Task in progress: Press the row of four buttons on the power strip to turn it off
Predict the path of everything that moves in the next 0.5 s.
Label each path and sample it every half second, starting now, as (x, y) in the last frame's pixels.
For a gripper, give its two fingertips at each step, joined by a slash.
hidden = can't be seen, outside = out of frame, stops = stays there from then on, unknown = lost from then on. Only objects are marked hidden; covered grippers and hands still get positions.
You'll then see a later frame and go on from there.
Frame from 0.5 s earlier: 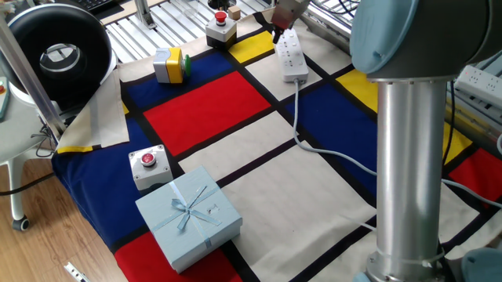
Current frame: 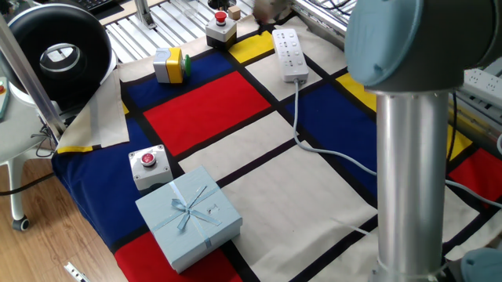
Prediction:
robot gripper: (258, 31)/(261, 31) (246, 34)/(249, 35)

